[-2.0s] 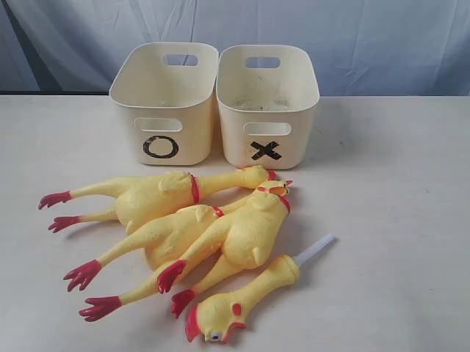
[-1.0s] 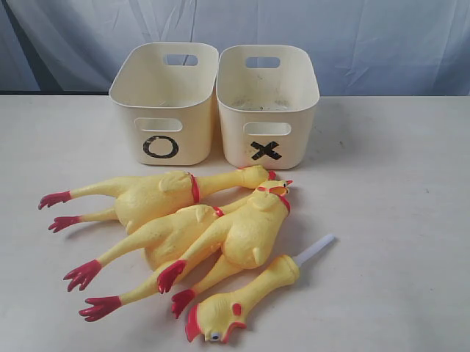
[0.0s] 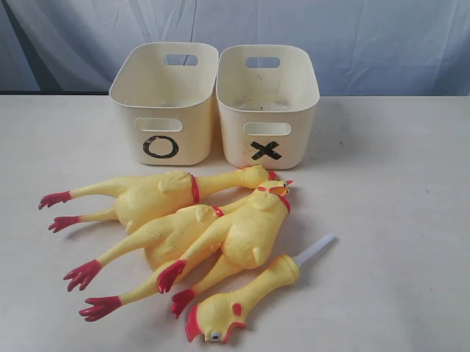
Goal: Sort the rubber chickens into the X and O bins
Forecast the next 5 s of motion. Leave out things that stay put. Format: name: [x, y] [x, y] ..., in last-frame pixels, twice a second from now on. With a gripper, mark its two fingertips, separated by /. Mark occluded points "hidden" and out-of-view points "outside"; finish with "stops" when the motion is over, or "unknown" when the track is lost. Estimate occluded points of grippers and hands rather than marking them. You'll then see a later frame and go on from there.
robot's right gripper: outside outside outside [445, 149]/[446, 149] [358, 199]/[358, 198] [344, 236]/[343, 236] [317, 252]/[317, 252] [269, 301]/[267, 296] [250, 318]/[233, 279] [252, 316]/[234, 280] [253, 320]/[235, 285]

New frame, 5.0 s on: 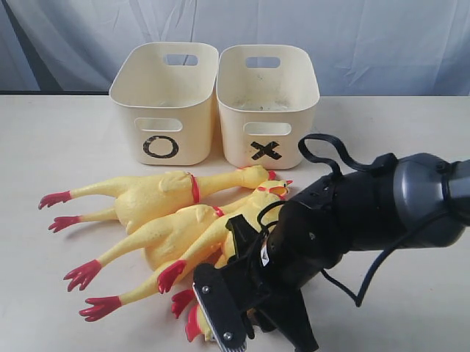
rubber chicken head with neck and white tube: [251, 295] [253, 296] [252, 296] [237, 292] [228, 214] [228, 62] hidden hidden hidden hidden hidden
robot's right gripper: [253, 320]/[235, 285] [258, 319]/[240, 285] [253, 310]/[243, 291] [258, 321]/[249, 301] [203, 260]/[202, 234] [213, 53]/[227, 32] [218, 23]/[234, 7] [232, 5]/outside [230, 22]/[243, 14] [244, 43]/[257, 35] [250, 55]/[280, 39]

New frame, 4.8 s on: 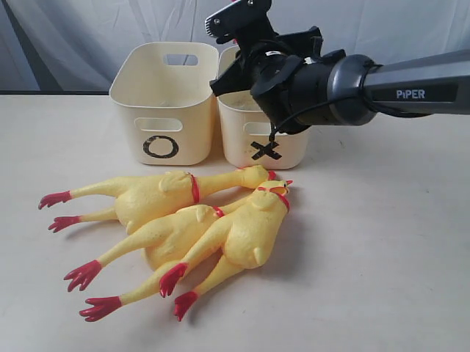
robot's right gripper: [250, 55]/[263, 47] [250, 54]/[288, 32] [226, 37]/[266, 6] [237, 27]/outside [240, 35]/[241, 35] [262, 72]/[263, 72] [269, 128]/[269, 128] [306, 218]/[306, 218] [318, 242]/[318, 242] [341, 207]/[341, 207] [301, 213]/[301, 213]

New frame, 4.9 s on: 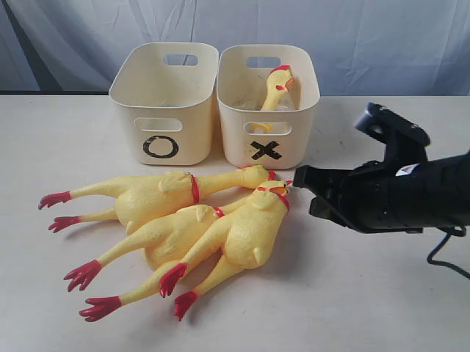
robot's right gripper: [312, 208]/[313, 208] [291, 223]/[291, 223] [327, 230]/[327, 230] [299, 220]/[299, 220] [306, 201]/[306, 201] [293, 182]/[293, 182] [300, 198]/[300, 198] [254, 227]/[257, 219] [245, 259]/[263, 207] [227, 227]/[273, 219] [238, 204]/[281, 223]

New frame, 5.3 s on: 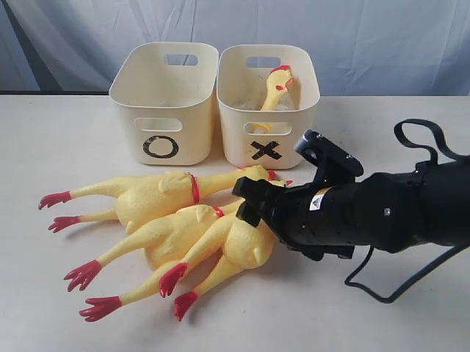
headless rubber chicken body: [237, 245] [237, 245] [237, 245] [237, 245] [239, 244] [239, 247] [234, 230] [240, 153] [268, 68] [282, 33] [273, 18]
robot's right gripper: [239, 212]/[281, 234] [243, 211]/[281, 237] [244, 200]/[280, 227] [247, 201]/[281, 229] [250, 202]/[277, 225] [251, 206]/[275, 227] [245, 191]/[270, 213] [248, 89]/[271, 113] [313, 9]/[339, 30] outside outside

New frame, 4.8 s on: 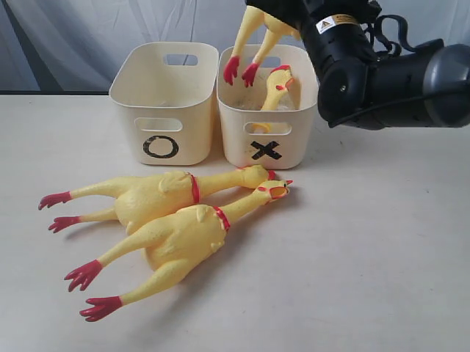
headless rubber chicken body: [275, 16] [271, 20] [268, 50] [264, 72] [259, 87] [253, 103] stops
robot's right gripper: outside outside [240, 30]/[265, 14] [239, 33]/[277, 13] [243, 19]/[280, 2] outside outside outside outside outside outside

